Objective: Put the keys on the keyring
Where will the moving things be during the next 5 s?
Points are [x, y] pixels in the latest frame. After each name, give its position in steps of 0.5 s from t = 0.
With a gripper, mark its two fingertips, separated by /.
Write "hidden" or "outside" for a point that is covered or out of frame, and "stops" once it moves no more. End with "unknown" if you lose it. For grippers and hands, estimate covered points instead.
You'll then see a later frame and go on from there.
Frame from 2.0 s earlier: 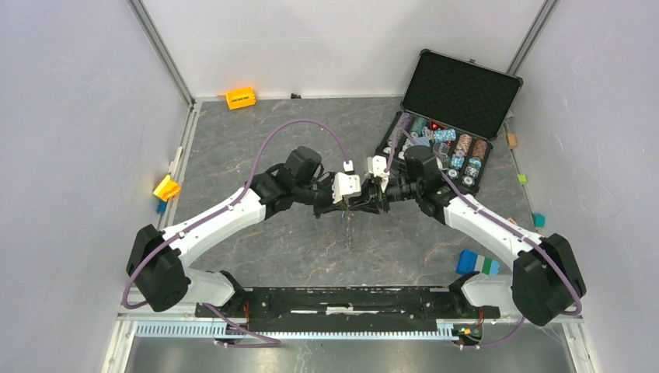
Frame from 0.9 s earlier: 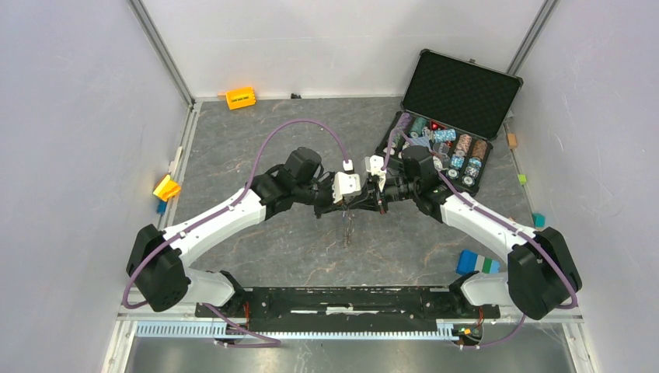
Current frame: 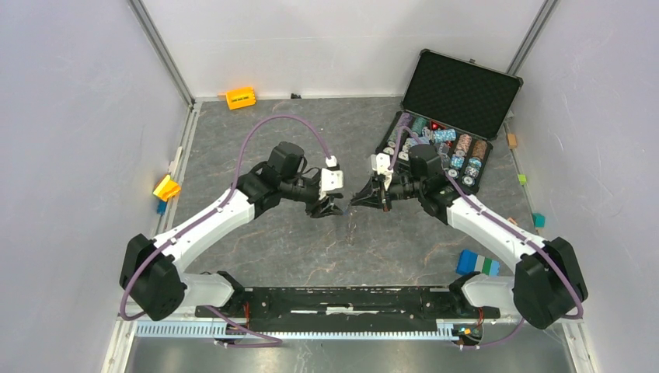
robot's left gripper: [343, 198]/[343, 212] [347, 208]/[347, 209] [349, 208]/[349, 208] [351, 204]/[351, 211] [349, 194]/[348, 209] [351, 201]/[351, 206] [352, 203]/[352, 203] [343, 198]/[343, 198] [342, 204]/[342, 204] stops

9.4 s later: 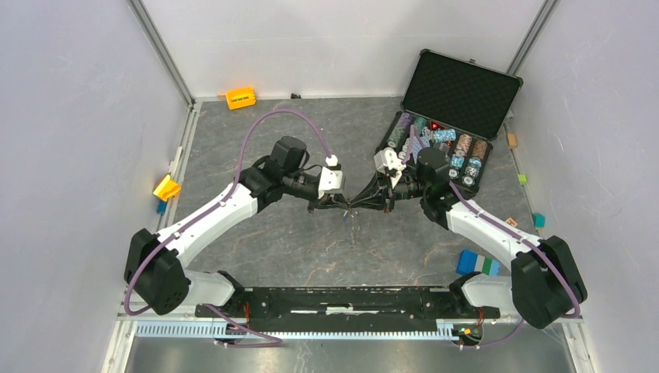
robot's left gripper: [349, 207]/[349, 207] [346, 206]/[346, 206] [341, 206]/[341, 206] [344, 209]/[344, 209] [344, 209]/[344, 209] [344, 208]/[344, 208] [335, 191]/[338, 208] [342, 201]/[342, 209] [345, 210]/[345, 210] [351, 213]/[351, 213] [352, 204]/[351, 213]

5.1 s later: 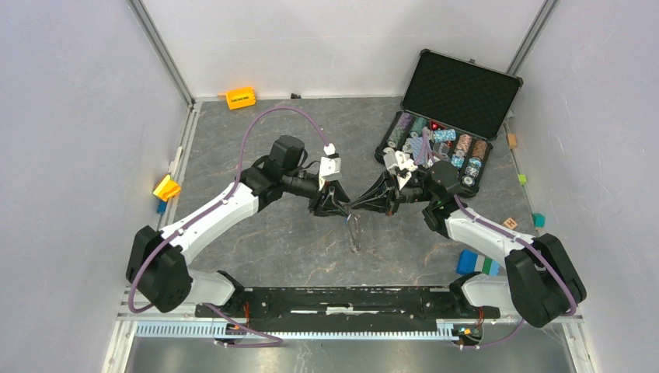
robot's left gripper: [350, 201]/[349, 214] [349, 199]/[348, 212] [352, 205]/[351, 210] [350, 207]/[350, 207] [344, 201]/[344, 201] [343, 207]/[343, 207] stops

